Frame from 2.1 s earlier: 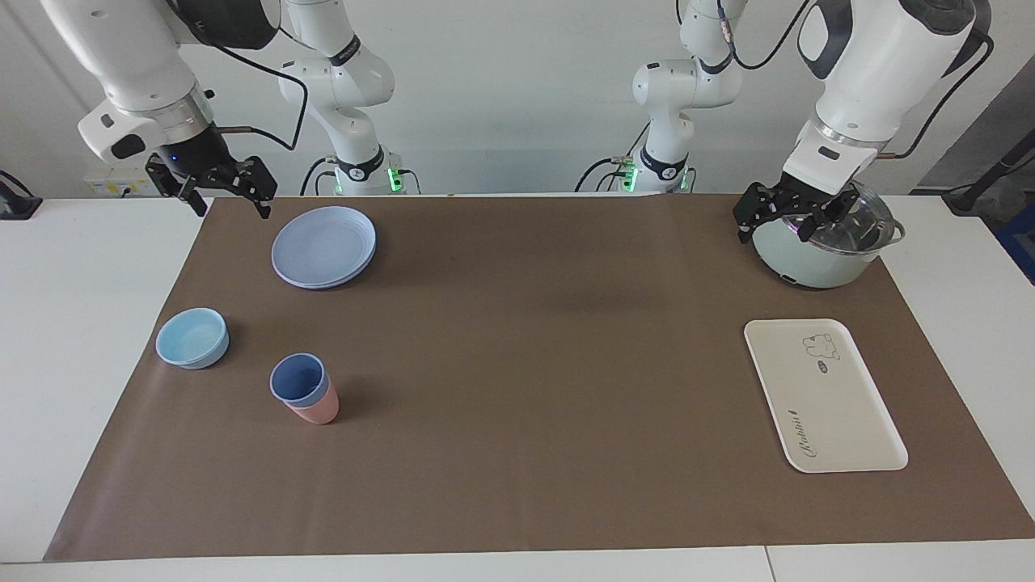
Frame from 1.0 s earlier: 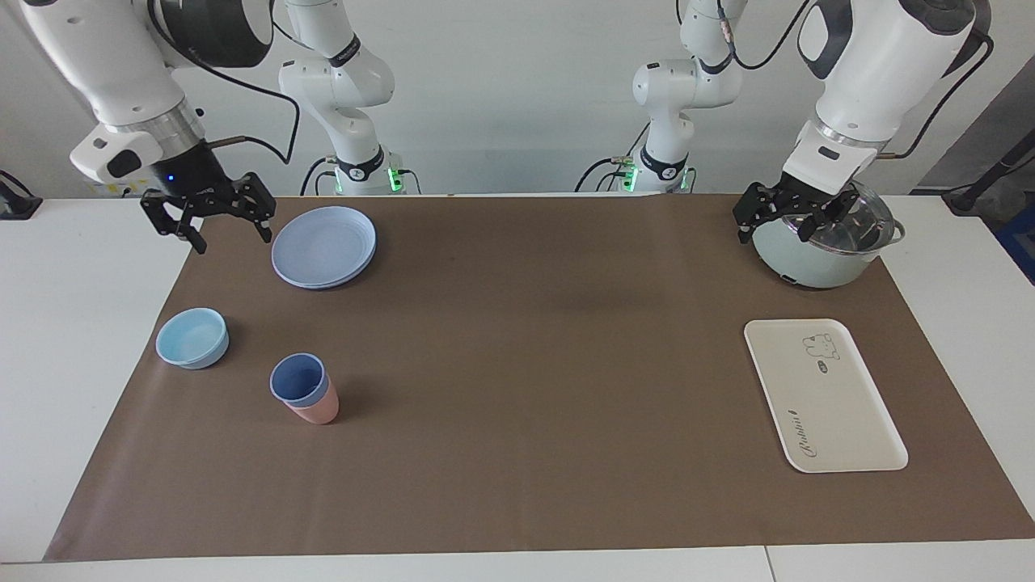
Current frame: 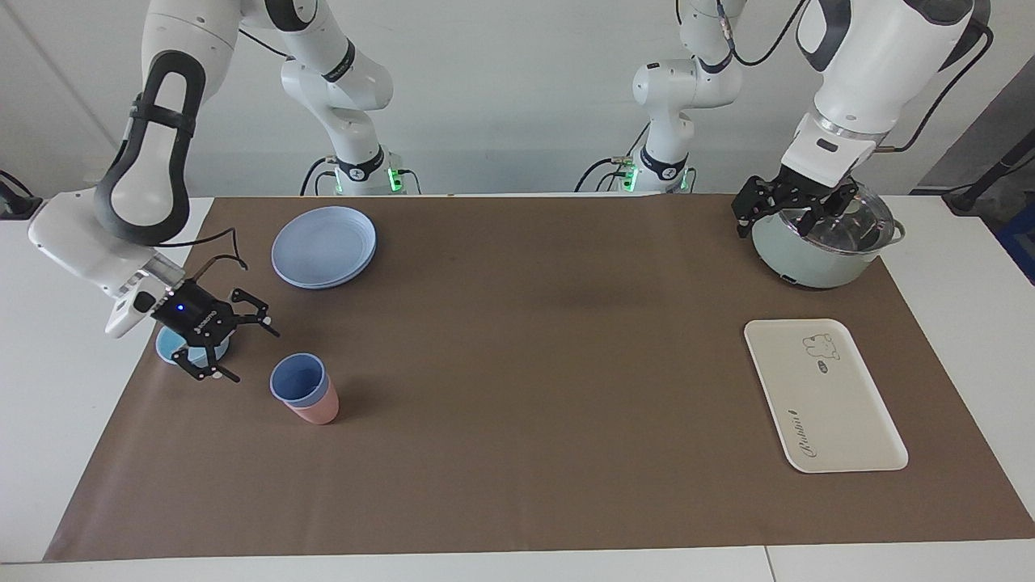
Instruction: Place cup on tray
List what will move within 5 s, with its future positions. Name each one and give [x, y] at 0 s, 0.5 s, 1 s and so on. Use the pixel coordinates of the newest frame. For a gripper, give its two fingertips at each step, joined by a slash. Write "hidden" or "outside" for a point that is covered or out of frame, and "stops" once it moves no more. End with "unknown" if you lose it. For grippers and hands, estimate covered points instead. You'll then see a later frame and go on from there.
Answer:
blue cup: [302, 385] [302, 385] [302, 385] [302, 385] [302, 385] [303, 385] [302, 385] [288, 389] [307, 372] [391, 353] [443, 339]
pink cup: [309, 394] [309, 394] [309, 394] [309, 394] [309, 394] [309, 394] [309, 395] [296, 401] [315, 380] [387, 353] [434, 340]
robot's left gripper: [746, 233]/[801, 230] [750, 244]/[804, 242] [789, 247]/[841, 241] [794, 248]/[848, 242] [719, 265]/[771, 258] [702, 272]/[754, 266] [694, 271]/[745, 265] [639, 277]/[691, 276] [600, 294]/[649, 299] [552, 325]/[595, 330] [514, 343]/[548, 342]
robot's right gripper: [240, 379]/[277, 338] [260, 402]/[293, 360] [274, 409]/[306, 366] [288, 414]/[319, 371] [291, 415]/[323, 372] [302, 419]/[333, 376] [308, 417]/[334, 380] [288, 425]/[323, 388] [310, 402]/[352, 368] [376, 379]/[420, 352] [421, 359]/[463, 338]

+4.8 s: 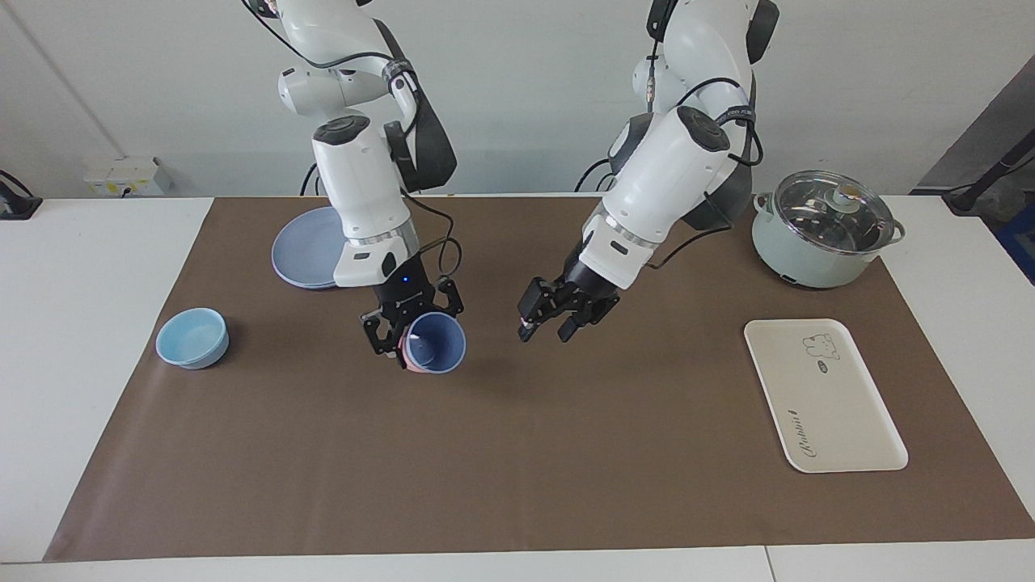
blue cup: [433, 343] [457, 333] [469, 327] [470, 327] [471, 327] [557, 349] [720, 379] [849, 381] [842, 374] [832, 375] [826, 377]
pink cup: [427, 344] [445, 335] [454, 330] [454, 330] [454, 330] [456, 331] [448, 335] [415, 354] [350, 377] [307, 393] [297, 399]
robot's left gripper: [527, 336]/[564, 337] [507, 350]/[537, 348] [499, 340]/[520, 339] [487, 332]/[498, 332] [492, 332]/[495, 332] [565, 346]/[568, 345] [759, 380]/[762, 380] [891, 376]/[895, 375] [861, 374]/[864, 374] [847, 376]/[862, 374] [819, 360]/[866, 360]
robot's right gripper: [404, 367]/[447, 344] [437, 351]/[477, 332] [437, 348]/[476, 330] [438, 348]/[477, 329] [437, 348]/[476, 329] [437, 347]/[476, 329] [428, 351]/[468, 333] [382, 380]/[427, 356] [316, 413]/[356, 380] [289, 424]/[322, 388] [293, 425]/[324, 388]

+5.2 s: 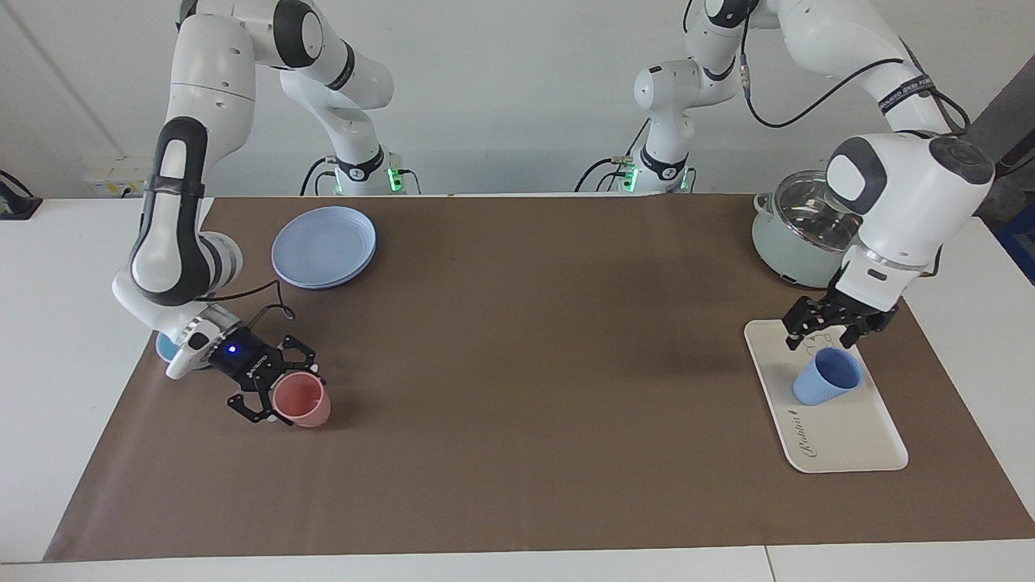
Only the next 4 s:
robot's left gripper: [794, 345]/[845, 343] [728, 294]/[782, 288] [758, 230]/[814, 225] [773, 223]/[828, 219] stops
robot's right gripper: [296, 424]/[326, 388] [293, 424]/[328, 382] [286, 422]/[323, 378] [272, 381]/[314, 335] [239, 340]/[295, 306] [229, 292]/[292, 283] [193, 230]/[252, 232] [208, 223]/[266, 226] [202, 216]/[262, 219]

